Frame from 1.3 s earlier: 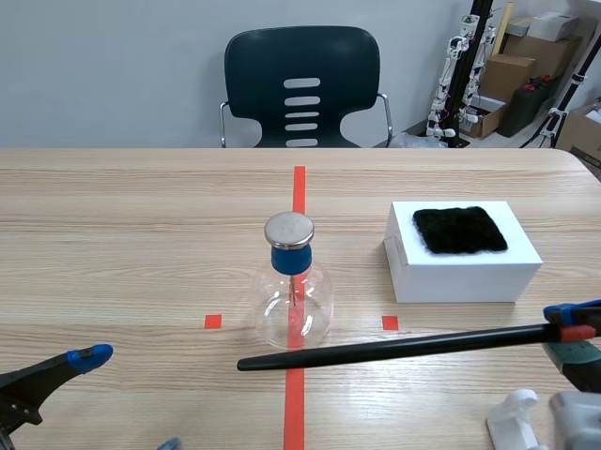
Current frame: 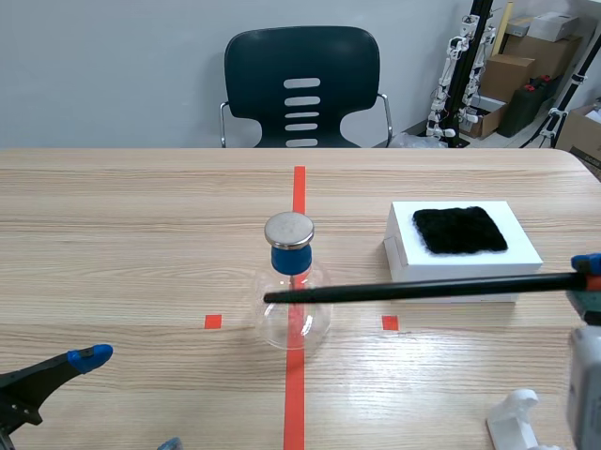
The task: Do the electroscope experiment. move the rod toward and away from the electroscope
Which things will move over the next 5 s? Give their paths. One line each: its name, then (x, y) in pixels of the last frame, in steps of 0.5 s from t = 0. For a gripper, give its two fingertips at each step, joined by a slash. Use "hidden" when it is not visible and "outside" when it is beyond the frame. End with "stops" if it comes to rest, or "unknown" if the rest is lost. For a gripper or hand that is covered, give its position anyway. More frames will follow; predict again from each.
black rod with red end: (443, 289) (487, 166) (488, 108) (478, 74) (431, 123) (424, 139) (417, 154) (442, 130) (505, 112) (548, 140) (539, 230)
robot's right gripper: (574, 302)/(576, 286) outside outside outside (547, 107)/(547, 92) (529, 128)/(529, 115) (528, 132)/(527, 119) (558, 121)/(560, 106) outside outside outside

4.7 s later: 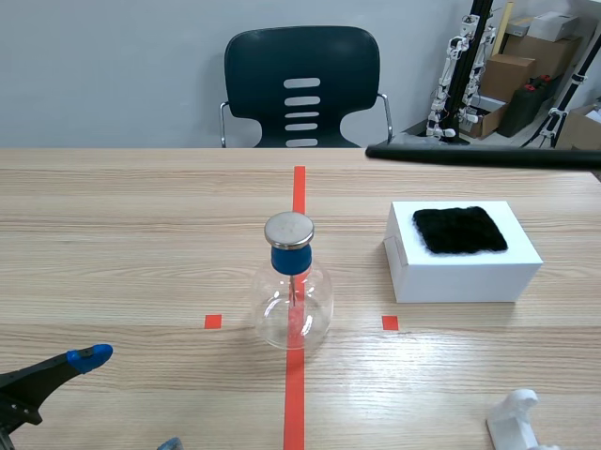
black rod with red end: (561, 159) (520, 261) (466, 295) (452, 303) (446, 307) stops

